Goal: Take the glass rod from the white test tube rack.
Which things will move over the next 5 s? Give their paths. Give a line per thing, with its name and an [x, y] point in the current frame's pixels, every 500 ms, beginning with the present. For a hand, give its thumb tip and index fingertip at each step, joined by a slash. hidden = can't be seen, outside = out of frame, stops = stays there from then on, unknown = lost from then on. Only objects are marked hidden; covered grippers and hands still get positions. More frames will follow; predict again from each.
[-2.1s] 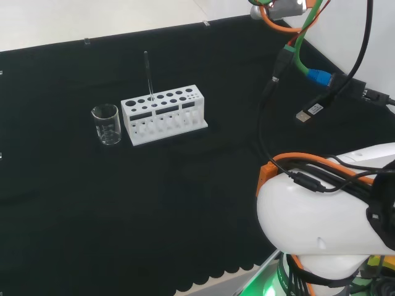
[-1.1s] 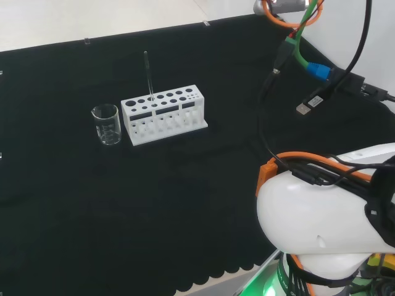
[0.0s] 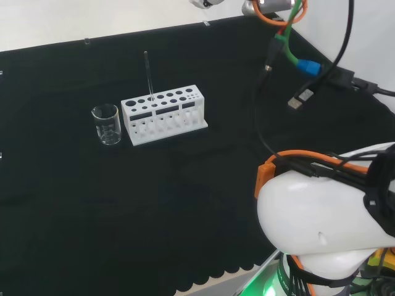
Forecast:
black and white robot hand: [193, 2]/[189, 0] [185, 2]/[181, 0] [170, 5]/[166, 0] [159, 10]/[155, 0] [154, 12]/[150, 0] [152, 23]/[147, 1] [150, 31]/[143, 7] [147, 42]/[140, 18] [143, 47]/[137, 25] [139, 56]/[135, 36] [138, 61]/[135, 42]

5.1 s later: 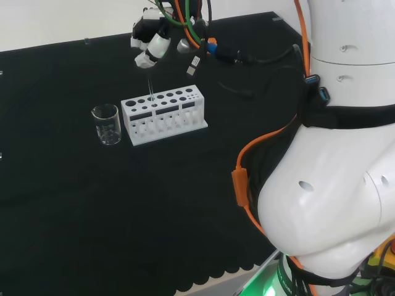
clear glass rod: [150, 87] [150, 87] [150, 87] [149, 87] [150, 87] [151, 86] [152, 75] [152, 69] [151, 66] [150, 63] [146, 61]
black and white robot hand: [138, 62]/[135, 43] [139, 66]/[137, 50] [138, 69]/[138, 57] [142, 69]/[140, 61] [145, 68]/[142, 60] [149, 67]/[144, 59] [150, 57]/[145, 47] [150, 51]/[146, 40] [150, 48]/[146, 37] [149, 45]/[145, 33] [145, 43]/[141, 31]

